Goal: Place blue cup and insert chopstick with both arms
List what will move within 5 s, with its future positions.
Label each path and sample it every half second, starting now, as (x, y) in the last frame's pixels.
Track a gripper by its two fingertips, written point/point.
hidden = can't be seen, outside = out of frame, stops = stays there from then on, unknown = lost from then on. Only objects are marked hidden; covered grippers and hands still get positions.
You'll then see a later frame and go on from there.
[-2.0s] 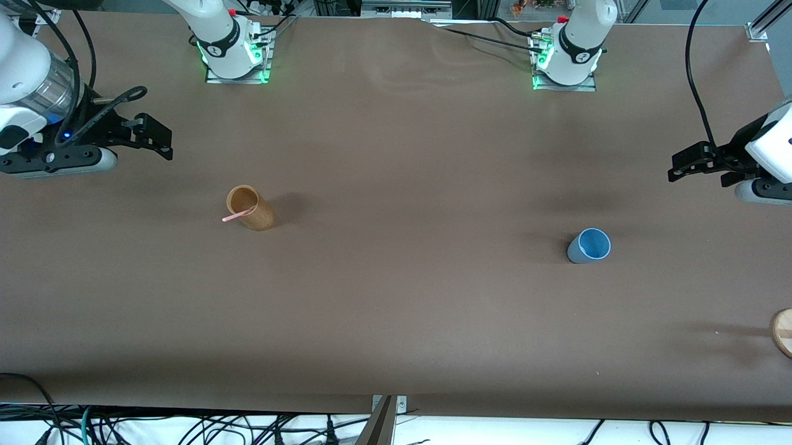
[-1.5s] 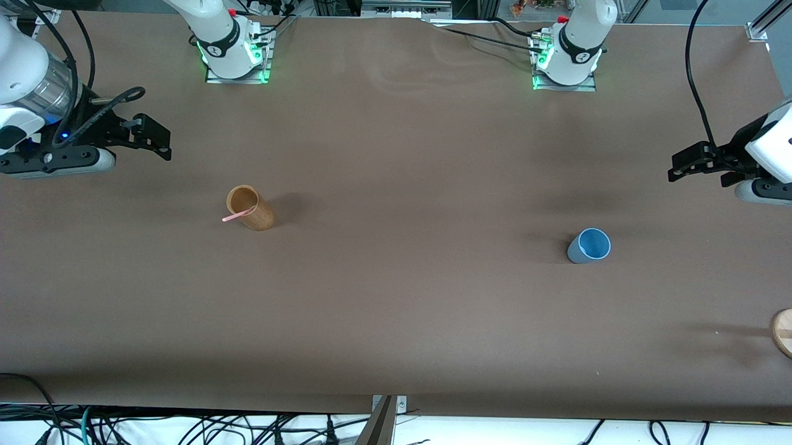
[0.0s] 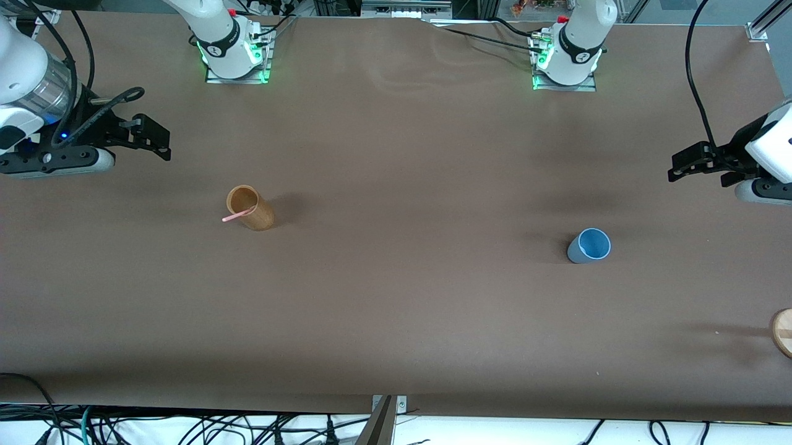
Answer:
pink chopstick: (240, 214) (240, 214) (240, 214) (240, 214) (240, 214) (240, 214) (240, 214) (240, 214) (240, 214) (238, 214) (215, 201)
robot's left gripper: (671, 177)/(720, 181) (671, 177)/(720, 181) (670, 177)/(719, 182) (656, 180)/(704, 186) (623, 217)/(666, 224) (591, 243)/(630, 246) (573, 248)/(610, 250) (565, 246)/(601, 249) (559, 244)/(594, 248) (556, 243)/(590, 245) (566, 244)/(585, 245)
robot's right gripper: (116, 162)/(167, 157) (115, 165)/(166, 160) (115, 165)/(166, 161) (109, 166)/(161, 162) (118, 170)/(168, 163) (176, 198)/(219, 190) (207, 209)/(245, 200) (223, 217)/(253, 210) (236, 218)/(246, 216) (236, 220)/(239, 219) (200, 212)/(203, 211)

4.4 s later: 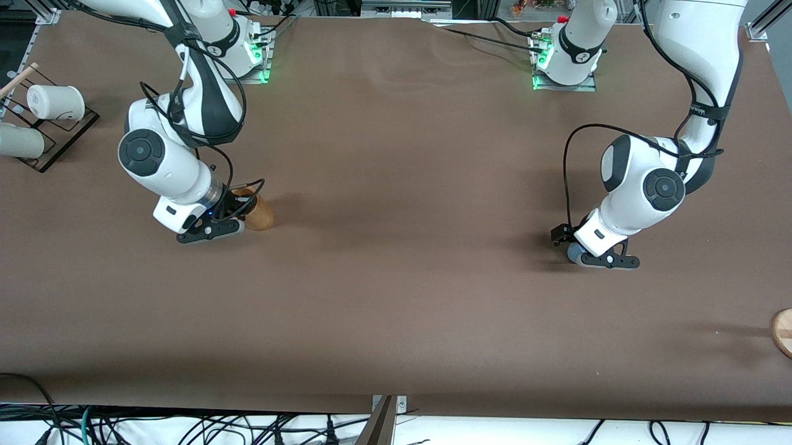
blue cup: (589, 246) (589, 246) (589, 246) (570, 247) (503, 235) (442, 220) (426, 217) stops
pink chopstick: (240, 214) (224, 207) (187, 180) (178, 181) (171, 186) (176, 189) (183, 193) (190, 196) (204, 202) (265, 208) (354, 213)
robot's left gripper: (556, 243)/(590, 246) (563, 243)/(586, 245) (575, 245)/(577, 245) (561, 247)/(563, 247) (481, 231)/(483, 231) (419, 217)/(421, 217) (410, 218)/(412, 218) (408, 219)/(413, 219) (393, 221)/(421, 218) (417, 216)/(456, 207) (557, 215)/(602, 207)
robot's right gripper: (238, 218)/(241, 218) (209, 218)/(213, 217) (172, 186)/(176, 185) (163, 189)/(167, 187) (156, 194)/(160, 193) (163, 196)/(167, 195) (170, 201)/(174, 200) (175, 203)/(179, 201) (186, 209)/(190, 208) (254, 215)/(258, 214) (343, 215)/(347, 215)

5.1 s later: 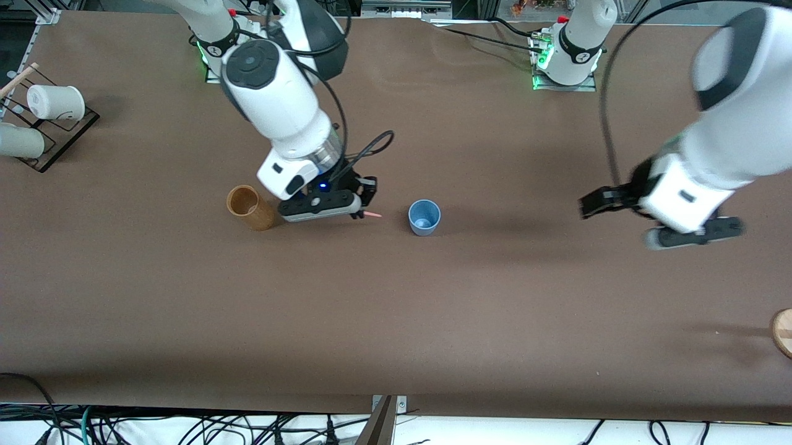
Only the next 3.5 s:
pink chopstick: (368, 214) (411, 217) (423, 212) (420, 224) stops
robot's left gripper: (583, 213)/(628, 206) (670, 186)/(719, 189) (669, 184)/(716, 187) stops
robot's right gripper: (356, 216)/(359, 216) (397, 218)/(400, 218) (414, 210)/(417, 209) (396, 212)/(423, 211) (337, 214)/(379, 213) (238, 201)/(285, 198) (156, 151)/(202, 145) (133, 140)/(182, 133)

